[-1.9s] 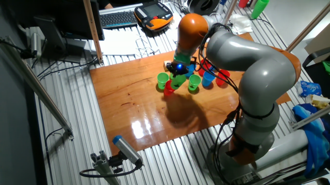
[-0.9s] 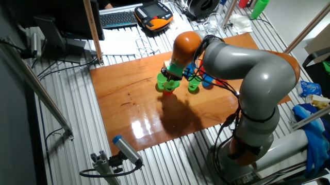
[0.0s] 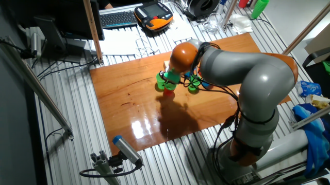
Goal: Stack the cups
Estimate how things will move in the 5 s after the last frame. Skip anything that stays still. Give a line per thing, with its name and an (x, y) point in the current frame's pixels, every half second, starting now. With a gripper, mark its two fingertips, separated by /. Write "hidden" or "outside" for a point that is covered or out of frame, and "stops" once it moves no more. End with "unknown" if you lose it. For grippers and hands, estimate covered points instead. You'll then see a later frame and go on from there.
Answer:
green plastic cup: (170, 87) (170, 87) (170, 87) (170, 87) (170, 86) (170, 87) (170, 87) (171, 86) (174, 80) (176, 73) (173, 72)
red plastic cup: (169, 89) (169, 89) (169, 89) (169, 89) (169, 89) (169, 89) (169, 89) (170, 88) (173, 83) (174, 75) (170, 75)
gripper: (165, 82)/(166, 82) (163, 83)/(164, 84) (162, 83)/(165, 84) (162, 82)/(166, 84) (162, 83)/(167, 84) (162, 84)/(167, 85) (164, 85)/(165, 85) (166, 83)/(166, 83) (169, 77)/(169, 78) (172, 68)/(172, 68) (169, 67)/(170, 67)

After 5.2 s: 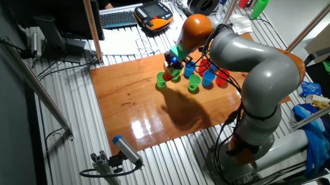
green plastic cup: (172, 72) (170, 72) (168, 73) (167, 76) (166, 78) (165, 79) (163, 78) stops
red plastic cup: (169, 75) (167, 75) (166, 76) (165, 78) (164, 80) (164, 81) stops
gripper: (168, 67)/(169, 67) (167, 67)/(168, 67) (166, 68)/(167, 68) (164, 72)/(165, 72) (164, 73)/(164, 74) (163, 73)/(164, 74) (163, 74)/(164, 75) (162, 75)/(166, 78) (165, 77)/(168, 80) (165, 79)/(168, 82) (166, 81)/(167, 81)

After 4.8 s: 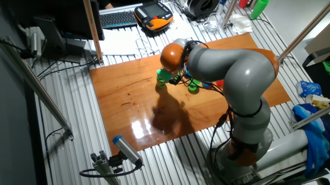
green plastic cup: (162, 79) (162, 78) (168, 73) (175, 63) (178, 58) (178, 61) (177, 64) (177, 65) (177, 67) stops
red plastic cup: (161, 80) (161, 80) (167, 75) (174, 66) (177, 61) (177, 64) (176, 67) (176, 69) stops
green plastic cup: (161, 81) (161, 81) (167, 77) (173, 67) (177, 62) (176, 66) (176, 68) (176, 70) stops
gripper: (166, 80)/(167, 81) (166, 80)/(167, 80) (173, 75)/(174, 75) (181, 65)/(181, 66) (184, 59)/(184, 59) (182, 63)/(183, 63) (182, 65)/(183, 66) (182, 66)/(183, 67) (181, 67)/(182, 68) (179, 67)/(183, 70) (178, 70)/(181, 72)

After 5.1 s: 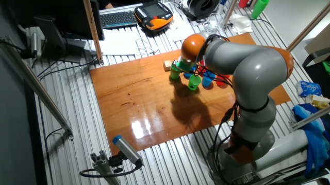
green plastic cup: (176, 69) (175, 68) (181, 65) (187, 61) (190, 58) (190, 58) (190, 58) (190, 59) (191, 60) (190, 61) (189, 63)
red plastic cup: (175, 71) (175, 70) (180, 67) (187, 63) (189, 60) (189, 60) (189, 61) (189, 61) (190, 63) (189, 64) (189, 66)
green plastic cup: (175, 72) (174, 71) (180, 68) (186, 64) (189, 61) (189, 61) (189, 62) (189, 63) (189, 64) (189, 65) (188, 67)
green plastic cup: (175, 73) (174, 72) (179, 70) (186, 65) (188, 63) (189, 63) (188, 63) (188, 64) (189, 65) stops
gripper: (178, 70)/(181, 72) (180, 70)/(181, 70) (186, 67)/(186, 67) (193, 62)/(194, 62) (196, 58)/(196, 59) (197, 58)/(197, 58) (198, 58)/(198, 58) (195, 59)/(196, 59) (195, 61)/(196, 61) stops

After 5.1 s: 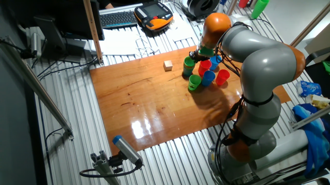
green plastic cup: (194, 82) (194, 82) (194, 82) (194, 82) (194, 82) (194, 82) (194, 82) (195, 81) (197, 79) (205, 72) (211, 66)
gripper: (194, 62)/(195, 62) (195, 61)/(197, 61) (194, 62)/(195, 62) (185, 70)/(190, 71) (183, 74)/(187, 75) (186, 76)/(190, 77) (187, 78)/(191, 78) (189, 78)/(190, 78) (191, 76)/(192, 76) (199, 68)/(199, 68) (205, 63)/(205, 63)

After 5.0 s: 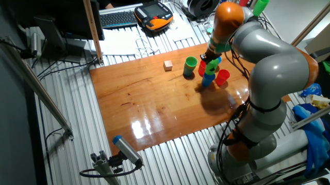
green plastic cup: (211, 66) (211, 69) (211, 72) (210, 75) (209, 76) (209, 78) (209, 78) (209, 77) (211, 73) (214, 72) (217, 71)
blue plastic cup: (208, 79) (208, 79) (207, 79) (207, 79) (208, 79) (208, 79) (208, 79) (208, 79) (210, 75) (213, 74) (215, 73)
gripper: (205, 63)/(205, 63) (205, 66)/(206, 66) (205, 70)/(206, 69) (204, 70)/(205, 70) (200, 72)/(205, 71) (202, 74)/(206, 73) (202, 76)/(206, 75) (203, 76)/(204, 76) (204, 72)/(205, 72) (211, 69)/(211, 69) (211, 69)/(211, 69)

